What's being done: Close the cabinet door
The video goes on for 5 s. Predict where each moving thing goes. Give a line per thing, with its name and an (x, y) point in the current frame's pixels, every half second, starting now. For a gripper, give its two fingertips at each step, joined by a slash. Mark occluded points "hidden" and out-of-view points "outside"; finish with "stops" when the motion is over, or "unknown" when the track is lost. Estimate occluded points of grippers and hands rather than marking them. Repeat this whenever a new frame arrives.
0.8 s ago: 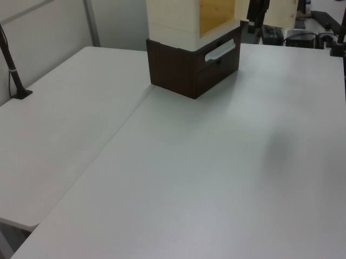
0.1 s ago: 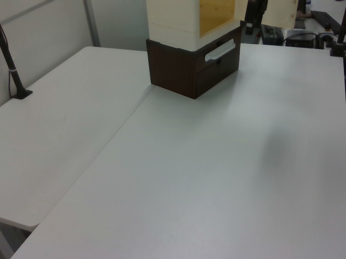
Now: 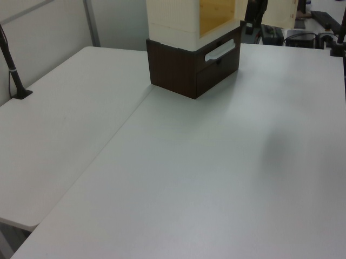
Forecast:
cream cabinet door with orange handle: (267, 9) (267, 9) (267, 9) (267, 9) (267, 9) (267, 9) (267, 9) (265, 9) (256, 11) (231, 14) (222, 14)
gripper: (257, 26)/(249, 34) (259, 23)/(251, 31) (271, 12)/(271, 20) outside/(294, 5) outside outside outside outside/(291, 0) (266, 8)/(266, 8) (234, 9)/(234, 9) (223, 9)/(223, 9)

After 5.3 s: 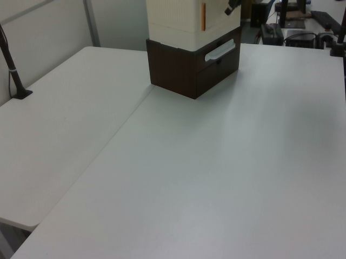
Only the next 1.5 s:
gripper: (226, 15)/(226, 15) (255, 23)/(254, 24) (280, 11)/(281, 11) (277, 15)/(276, 19)

